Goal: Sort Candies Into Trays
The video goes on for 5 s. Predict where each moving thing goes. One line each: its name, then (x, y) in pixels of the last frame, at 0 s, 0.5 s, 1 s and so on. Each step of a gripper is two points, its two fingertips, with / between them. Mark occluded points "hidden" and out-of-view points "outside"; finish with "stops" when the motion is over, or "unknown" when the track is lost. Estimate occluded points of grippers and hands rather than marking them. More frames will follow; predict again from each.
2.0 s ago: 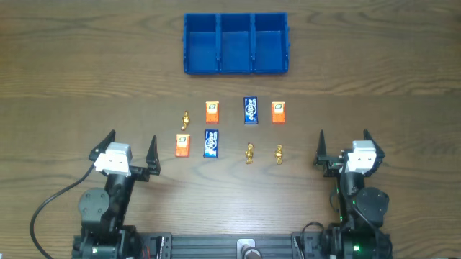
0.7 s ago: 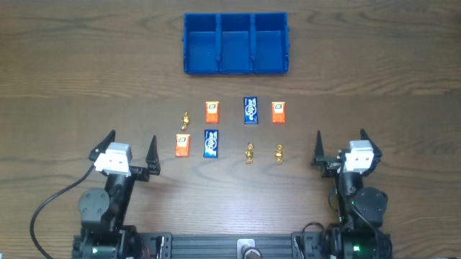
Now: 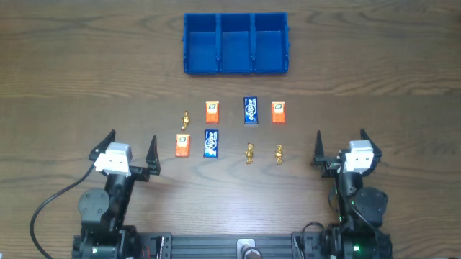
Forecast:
orange Tic Tac box: (182, 145) (182, 145) hidden hidden hidden (182, 145) (182, 145) (182, 145) (183, 141) (186, 122) hidden
robot's left gripper: (115, 130)/(154, 136) (115, 130)/(154, 136) (124, 131)/(161, 139) (155, 132)/(189, 135) (164, 143)/(194, 145) (168, 140)/(196, 142) (171, 141)/(194, 143) (174, 141)/(193, 143) (179, 141)/(189, 142) (184, 92)/(196, 93) (196, 21)/(209, 21)

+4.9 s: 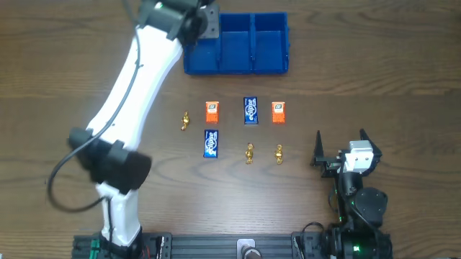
orange Tic Tac box: hidden (197, 33) (201, 47) (204, 56) stops
orange Tic Tac box: (212, 112) (212, 112) (212, 112) (212, 112) (212, 112) hidden hidden hidden hidden hidden (202, 55)
robot's left gripper: (194, 19)/(207, 19) (189, 26)/(201, 26) (184, 22)/(207, 22) (202, 59)/(228, 60) (204, 111)/(225, 112) (204, 112)/(225, 113) (210, 114)/(220, 114) (203, 72)/(214, 71) (185, 24)/(196, 23) (191, 37)/(202, 36) (185, 40)/(215, 39)

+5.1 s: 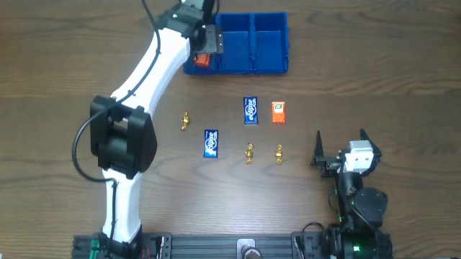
orange Tic Tac box: (278, 112) (278, 112) hidden hidden hidden hidden hidden hidden hidden (201, 58) (201, 58)
robot's left gripper: (186, 41)/(216, 41) (263, 76)/(297, 79) (267, 111)/(294, 113) (271, 117)/(295, 117) (271, 116)/(290, 116) (276, 115)/(287, 115) (257, 67)/(269, 66) (191, 25)/(204, 22) (192, 41)/(204, 41) (182, 39)/(215, 39) (69, 41)/(121, 37)

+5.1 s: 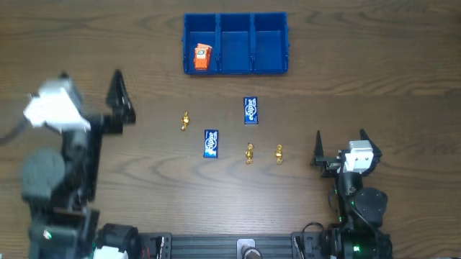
robot's left gripper: (67, 72)/(119, 71) (100, 117)/(142, 120) (108, 130)/(147, 132) stops
robot's right gripper: (319, 132)/(360, 129) (319, 132)/(359, 129) (319, 132)/(359, 129) (319, 132)/(359, 129) (319, 129)/(360, 125) (308, 93)/(348, 87) (222, 92)/(255, 86) (197, 138)/(230, 135) (198, 151)/(230, 151) (197, 144)/(229, 144) (203, 144)/(225, 143)

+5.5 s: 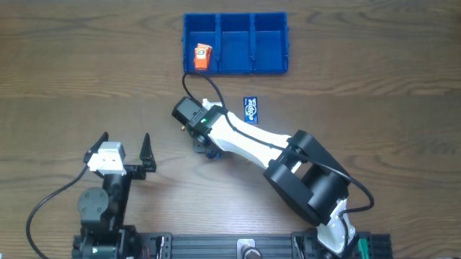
blue Eclipse gum pack: (212, 144) hidden hidden hidden hidden hidden hidden hidden (236, 56) stops
robot's right gripper: (208, 144)/(221, 143) (209, 142)/(219, 142) (227, 55)/(239, 55) (229, 35)/(239, 34) (226, 33)/(237, 32) (223, 33)/(243, 32) (228, 47)/(255, 44) (240, 92)/(265, 89) (237, 112)/(260, 110) (239, 112)/(257, 111) (244, 112)/(253, 112)

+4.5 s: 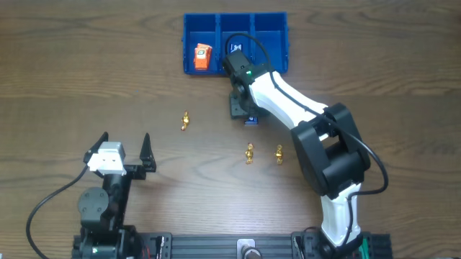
blue Eclipse gum pack: (251, 110) (248, 112) (246, 88) hidden hidden hidden (236, 53) stops
robot's right gripper: (239, 112)/(257, 111) (244, 112)/(253, 112) (240, 78)/(250, 77) (227, 22)/(237, 23) (228, 38)/(238, 39) (224, 39)/(249, 40) (187, 69)/(215, 66) (173, 114)/(196, 111) (180, 123)/(198, 121) (180, 121)/(194, 120) (183, 120)/(192, 120)

